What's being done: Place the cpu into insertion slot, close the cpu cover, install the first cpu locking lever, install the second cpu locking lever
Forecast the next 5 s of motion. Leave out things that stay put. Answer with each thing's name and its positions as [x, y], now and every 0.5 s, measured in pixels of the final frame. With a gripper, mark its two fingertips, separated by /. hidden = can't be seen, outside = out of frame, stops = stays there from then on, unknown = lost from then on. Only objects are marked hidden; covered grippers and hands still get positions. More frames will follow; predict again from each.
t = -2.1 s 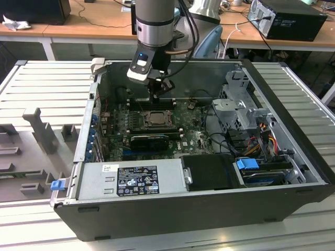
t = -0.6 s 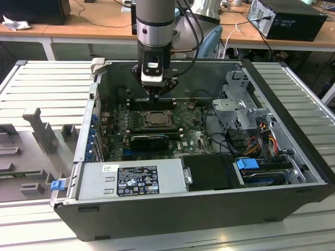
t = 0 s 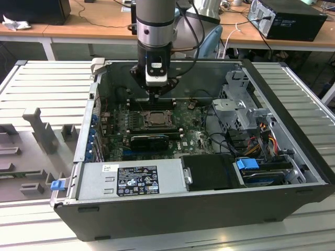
gripper: [153, 103]/[153, 103] [153, 103]/[153, 103] [152, 103]/[152, 103] [152, 103]/[152, 103] [152, 103]/[152, 103] [151, 103]/[151, 103] [150, 103]/[150, 103] [147, 103]/[147, 103] [144, 103]/[144, 103] stops

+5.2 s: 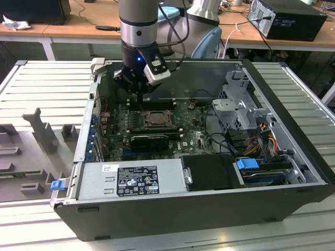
gripper: [140, 103]/[140, 103] [134, 104]/[133, 104] [131, 104]/[131, 104] [131, 102]/[131, 102] stops

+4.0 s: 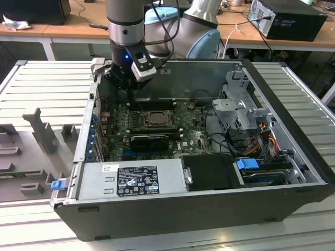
metal cpu locking lever: [140, 105] [140, 105] [140, 105] [141, 104] [141, 104] [143, 104] [146, 105] [149, 106] [152, 106] stops
gripper: [131, 100]/[131, 100] [131, 100]/[131, 100] [131, 100]/[131, 100] [132, 100]/[132, 100] [134, 100]/[134, 100] [135, 100]/[135, 100] [137, 100]/[137, 100] [141, 100]/[141, 100] [144, 100]/[144, 100] [147, 100]/[147, 100] [151, 100]/[150, 100]

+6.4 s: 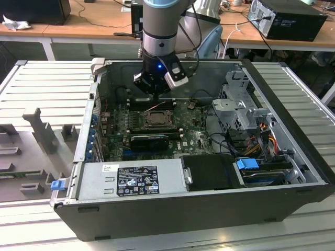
gripper: [155, 102]/[155, 102] [157, 103]/[156, 103] [158, 103]/[158, 103] [159, 104]/[158, 104] [159, 104]/[159, 104] [159, 104]/[159, 104] [159, 105]/[159, 105] [160, 106]/[160, 106] [161, 106]/[161, 106] stops

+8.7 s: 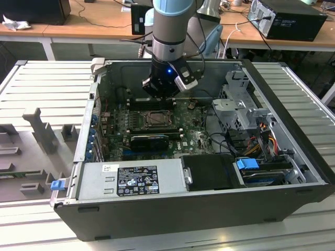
gripper: [162, 106]/[162, 106] [162, 107]/[162, 107] [162, 107]/[162, 107] [163, 107]/[162, 107] [163, 108]/[162, 108] [163, 108]/[162, 108] [163, 108]/[162, 108] [163, 107]/[163, 107] [163, 106]/[163, 106] [164, 111]/[164, 111] [164, 114]/[164, 114]

